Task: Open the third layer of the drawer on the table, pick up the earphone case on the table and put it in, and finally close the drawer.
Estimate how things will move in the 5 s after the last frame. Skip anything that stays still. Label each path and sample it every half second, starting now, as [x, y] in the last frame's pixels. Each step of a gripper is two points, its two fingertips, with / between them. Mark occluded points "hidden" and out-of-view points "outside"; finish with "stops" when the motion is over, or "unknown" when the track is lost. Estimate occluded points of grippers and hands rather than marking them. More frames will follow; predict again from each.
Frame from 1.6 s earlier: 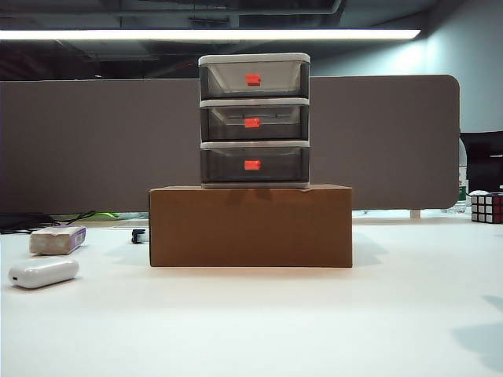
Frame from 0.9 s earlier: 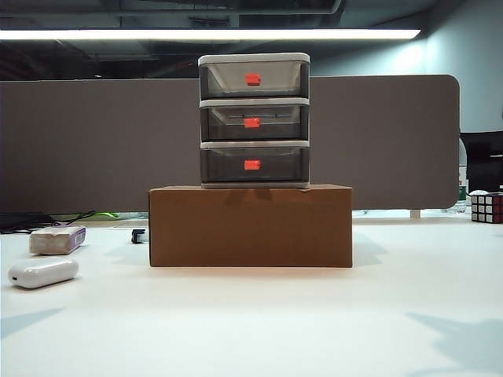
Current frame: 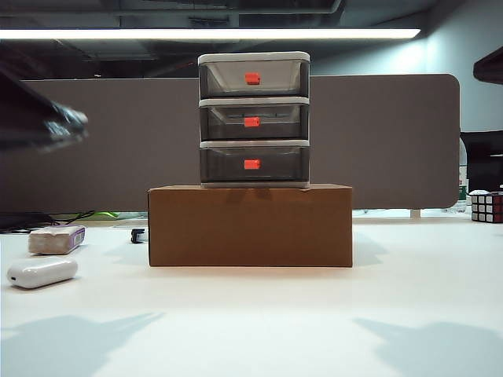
robot's left gripper: [71, 123]/[77, 116] [170, 142]/[177, 139] [216, 189]/[257, 184] [237, 161]/[278, 160] [233, 169]/[270, 167] [232, 164]/[266, 162] [239, 169]/[269, 167] [245, 164]/[268, 162] [247, 167]/[262, 166] [252, 168]/[256, 168] [252, 169]/[256, 169]
robot's right gripper: [477, 78]/[477, 78] [411, 98]/[411, 98] [360, 111]/[360, 111] [360, 111]/[360, 111] [360, 110]/[360, 110] [359, 113]/[359, 113] [359, 113]/[359, 113] [359, 113]/[359, 113] [359, 113]/[359, 113] [319, 89]/[319, 89] [282, 93]/[282, 93]

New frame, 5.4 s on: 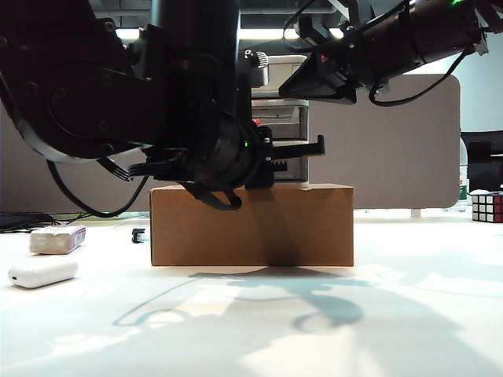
translucent third drawer with red handle: [255, 164] [258, 164] [258, 164] [258, 164] [258, 164] [258, 164] [258, 164] [259, 163] [265, 163] [270, 163] [272, 163]
three-tier plastic drawer cabinet: [255, 122] [258, 122] [258, 122] [258, 122] [258, 122] [258, 122] [258, 122] [259, 122] [263, 122] stops
robot's left gripper: [255, 171]/[259, 171] [259, 190]/[264, 190] [244, 174]/[270, 173] [254, 169]/[278, 167] [249, 173]/[273, 171] [248, 172]/[271, 171] [252, 167]/[274, 164] [258, 165]/[267, 164] [266, 168]/[271, 168] [274, 169]/[279, 169] [269, 171]/[274, 171]

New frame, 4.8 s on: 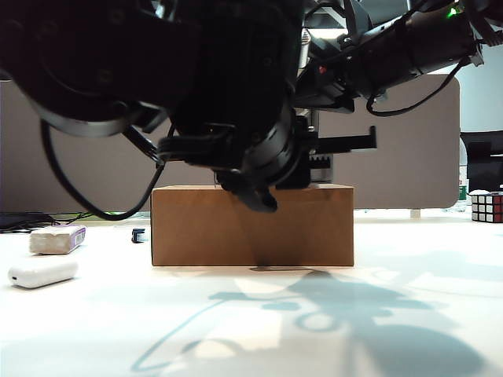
white earphone case: [43, 273] [43, 273] [43, 273] [43, 273] [43, 273] [43, 273] [42, 273] [53, 265] [137, 170] [244, 101] [260, 133]
robot's left gripper: [277, 170]/[283, 170] [249, 178]/[287, 179] [168, 115]/[203, 114] [11, 118]/[40, 127] [2, 186]/[50, 176] [25, 253]/[61, 253] [43, 274]/[73, 282] [47, 275]/[66, 280] [150, 151]/[168, 152] [245, 101]/[265, 99] [258, 139]/[279, 142]
robot's right gripper: [284, 104]/[284, 104] [282, 104]/[282, 104] [277, 102]/[277, 102] [277, 89]/[277, 89] [276, 100]/[276, 100] [277, 110]/[277, 110] [278, 110]/[278, 110] [278, 110]/[278, 110] [279, 98]/[279, 98] [288, 68]/[288, 68] [290, 67]/[290, 67]

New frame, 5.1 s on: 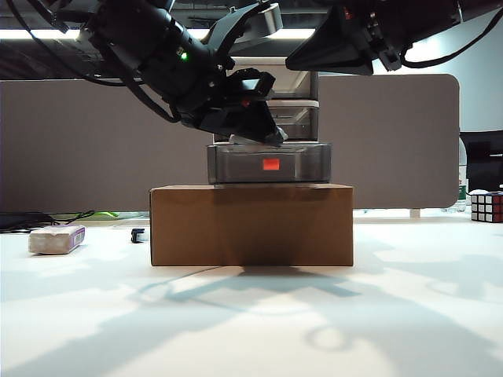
white earphone case: [259, 138] [256, 140] [251, 170] stops
robot's left gripper: [257, 138]/[279, 141] [253, 140]/[281, 144] [242, 111]/[268, 112] [249, 146]/[252, 145] [256, 159]/[258, 159] [257, 150]/[260, 151] [251, 140]/[254, 141] [133, 37]/[137, 37] [20, 36]/[23, 34] [17, 118]/[21, 117] outside/[0, 120]
robot's right gripper: [290, 68]/[290, 68] [290, 68]/[290, 68] [290, 68]/[290, 68] [288, 53]/[288, 53] [289, 63]/[289, 63] [292, 70]/[292, 70] [296, 67]/[296, 67] outside outside outside outside

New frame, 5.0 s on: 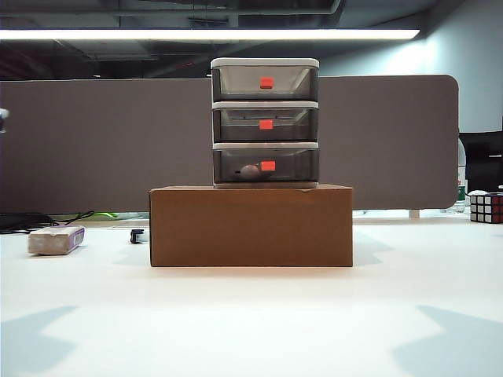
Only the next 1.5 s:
robot's left gripper: outside/[1, 119] outside stops

